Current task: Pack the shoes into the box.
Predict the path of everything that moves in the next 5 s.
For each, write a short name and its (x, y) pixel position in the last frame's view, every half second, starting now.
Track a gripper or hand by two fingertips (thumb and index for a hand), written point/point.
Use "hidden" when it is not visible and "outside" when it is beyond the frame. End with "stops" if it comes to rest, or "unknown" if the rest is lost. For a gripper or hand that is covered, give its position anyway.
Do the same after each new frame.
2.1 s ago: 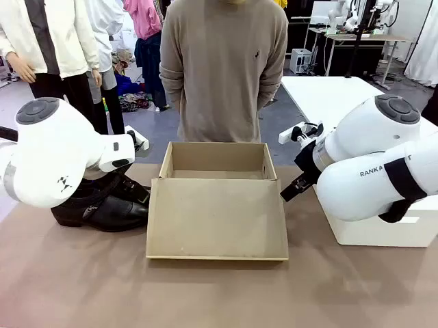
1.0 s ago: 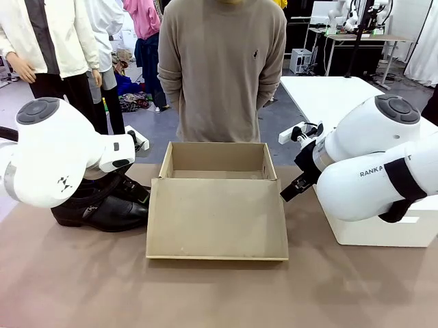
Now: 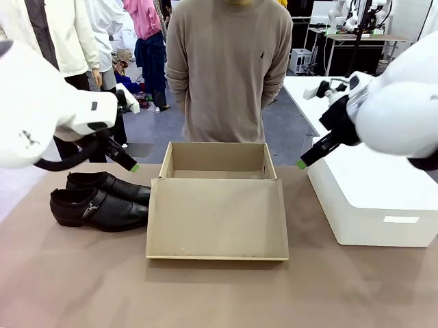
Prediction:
white tissue paper sheet: (370, 171) (370, 171) (370, 171) (370, 171) (370, 171) (370, 171) (368, 152) (348, 122) (303, 95) (259, 68) (222, 74)
hand on the left: outside outside outside outside outside (187, 140)/(183, 148) (189, 139)/(185, 148) (189, 122)/(185, 131) (183, 83)/(183, 91) (176, 43)/(180, 50) (182, 69)/(177, 77)
hand on the right: outside outside outside (317, 139)/(328, 139) (355, 113)/(363, 113) (372, 165)/(389, 162) (375, 115)/(386, 112) (354, 54)/(366, 49) (319, 33)/(329, 28) (284, 11)/(292, 6) (275, 22)/(275, 12)
robot's left gripper: (136, 169)/(115, 150) (126, 152)/(116, 133) (114, 152)/(113, 134) (105, 154)/(105, 137) (108, 154)/(107, 137) (107, 154)/(107, 137) (107, 154)/(107, 137) (107, 154)/(107, 137) (107, 154)/(107, 137) (106, 154)/(105, 135) (87, 148)/(93, 129)
robot's right gripper: (319, 151)/(298, 165) (327, 135)/(314, 152) (331, 138)/(327, 154) (331, 139)/(328, 155) (335, 140)/(331, 155) stops

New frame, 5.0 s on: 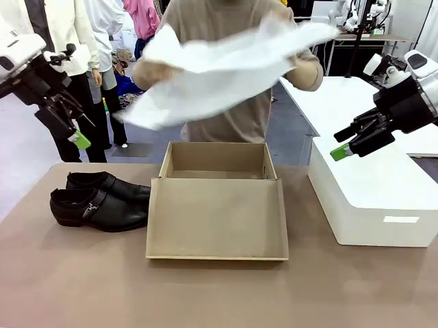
white tissue paper sheet: (222, 74) (228, 144) (231, 164) (225, 166) (220, 168) (219, 170) (220, 172) (221, 177) (221, 181) (220, 184) (219, 187)
hand on the left: (182, 69)/(177, 77) (185, 133)/(187, 143) (191, 163)/(188, 174) (205, 179)/(197, 202) (205, 171)/(192, 190) (194, 146)/(176, 152) (189, 137)/(174, 138) (185, 140)/(173, 142) (188, 144)/(176, 147) (196, 146)/(185, 151) (204, 149)/(193, 156)
hand on the right: (275, 22)/(275, 12) (259, 102)/(265, 109) (245, 122)/(252, 129) (235, 123)/(234, 123) (230, 127)/(228, 130) (247, 140)/(255, 144) (264, 143)/(273, 142) (268, 144)/(272, 141) (259, 148)/(263, 148) (244, 152)/(248, 154) (230, 157)/(234, 161)
robot's left gripper: (87, 148)/(93, 129) (61, 146)/(77, 128) (46, 149)/(66, 132) (46, 149)/(67, 131) (47, 152)/(67, 134) (58, 155)/(73, 137) (71, 165)/(84, 148) (73, 168)/(85, 151) (73, 168)/(85, 151) (78, 168)/(90, 151) (86, 171)/(95, 155)

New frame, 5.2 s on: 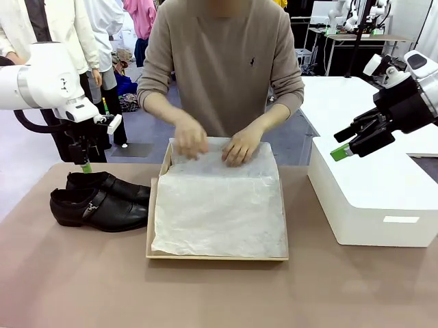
black leather shoe: (112, 189) (112, 189) (112, 189) (112, 189) (112, 189) (112, 189) (111, 189) (110, 188) (106, 178) (105, 160) (112, 142)
white tissue paper sheet: (219, 189) (219, 179) (218, 174) (218, 178) stops
hand on the left: (207, 150)/(196, 157) (198, 172)/(191, 183) (202, 173)/(191, 185) (198, 176)/(190, 205) (195, 122)/(188, 142) (192, 102)/(186, 109) (190, 133)/(184, 137) outside outside outside outside
hand on the right: (224, 159)/(229, 164) (222, 174)/(229, 184) (221, 170)/(229, 179) (237, 199)/(247, 206) (240, 170)/(248, 181) (256, 131)/(261, 143) (277, 128)/(278, 137) (268, 148)/(269, 156) outside outside outside
robot's left gripper: (88, 173)/(97, 157) (88, 178)/(97, 163) (88, 181)/(97, 167) (88, 186)/(98, 173) (89, 189)/(99, 176) (89, 191)/(98, 181) (92, 189)/(95, 185) (93, 187)/(93, 187) (89, 175)/(89, 175) (82, 155)/(82, 155) (75, 130)/(75, 130)

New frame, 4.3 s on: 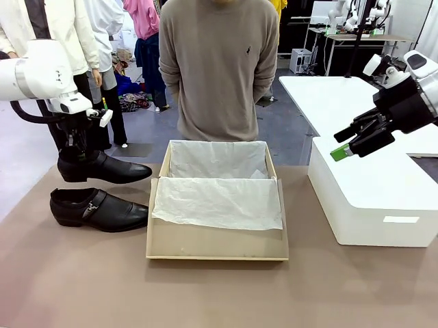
black leather shoe: (102, 167) (109, 149) (117, 131) (127, 121) (132, 123) (144, 124) (166, 127) (189, 130) (194, 132) (195, 133) (202, 136)
robot's left gripper: (84, 163)/(84, 163) (77, 140)/(77, 140) (84, 119)/(84, 119) (110, 115)/(110, 115) (112, 118)/(112, 118) (115, 119)/(115, 119) (148, 122)/(148, 122) (170, 126)/(170, 126) (173, 128)/(173, 128) (173, 129)/(173, 129) (182, 131)/(182, 131)

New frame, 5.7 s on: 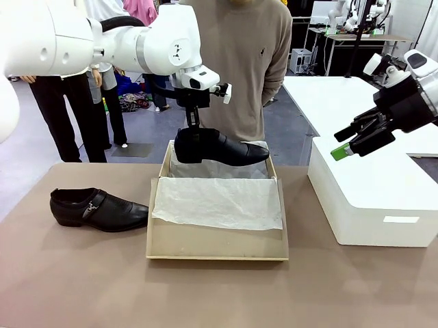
black leather shoe: (218, 148) (217, 158) (216, 161) (216, 165) (216, 169) (215, 172) (214, 174) stops
hand on the left: outside outside outside outside outside outside outside (182, 141)/(173, 150) (183, 143)/(176, 152) (194, 133)/(191, 142) (203, 137)/(203, 147)
hand on the right: outside outside outside outside outside outside outside (267, 150)/(273, 163) (266, 151)/(273, 163) (250, 131)/(256, 144) (222, 130)/(224, 144)
robot's left gripper: (198, 143)/(198, 143) (197, 151)/(197, 151) (196, 154)/(196, 154) (196, 159)/(196, 159) (196, 164)/(196, 164) (195, 165)/(195, 157) (191, 157)/(191, 141) (193, 157)/(194, 141) (194, 156)/(194, 141) (185, 138)/(185, 122) (150, 128)/(151, 110)

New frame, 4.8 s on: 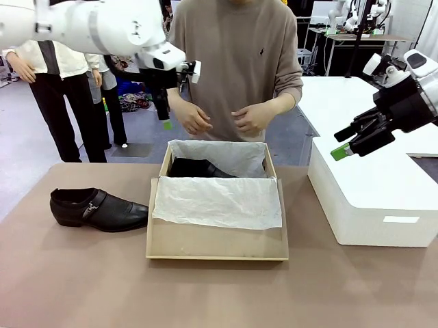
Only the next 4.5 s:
black leather shoe: (214, 176) (214, 176) (216, 168) (218, 163) (217, 167) stops
white tissue paper sheet: (218, 180) (218, 180) (218, 180) (218, 180) (218, 180) (218, 180) (217, 175) (217, 166) (218, 171) (220, 187)
hand on the left: (209, 118)/(211, 127) (194, 165)/(190, 176) (200, 153)/(197, 169) (204, 151)/(200, 170) (205, 160)/(200, 170) (192, 147)/(189, 161) (177, 126)/(171, 138) (173, 118)/(168, 125) (181, 133)/(175, 145) (207, 153)/(195, 174)
hand on the right: (232, 113)/(235, 123) (206, 154)/(208, 176) (220, 155)/(216, 174) (222, 150)/(215, 170) (220, 156)/(213, 174) (220, 152)/(214, 173) (236, 137)/(241, 158) (259, 114)/(263, 132) (260, 122)/(264, 136) (254, 152)/(269, 158)
robot's left gripper: (168, 130)/(168, 113) (118, 131)/(123, 112) (105, 140)/(115, 120) (105, 139)/(115, 119) (105, 139)/(115, 119) (105, 139)/(116, 119) (96, 149)/(108, 129) (75, 165)/(89, 144) (70, 169)/(84, 148) (72, 169)/(86, 148)

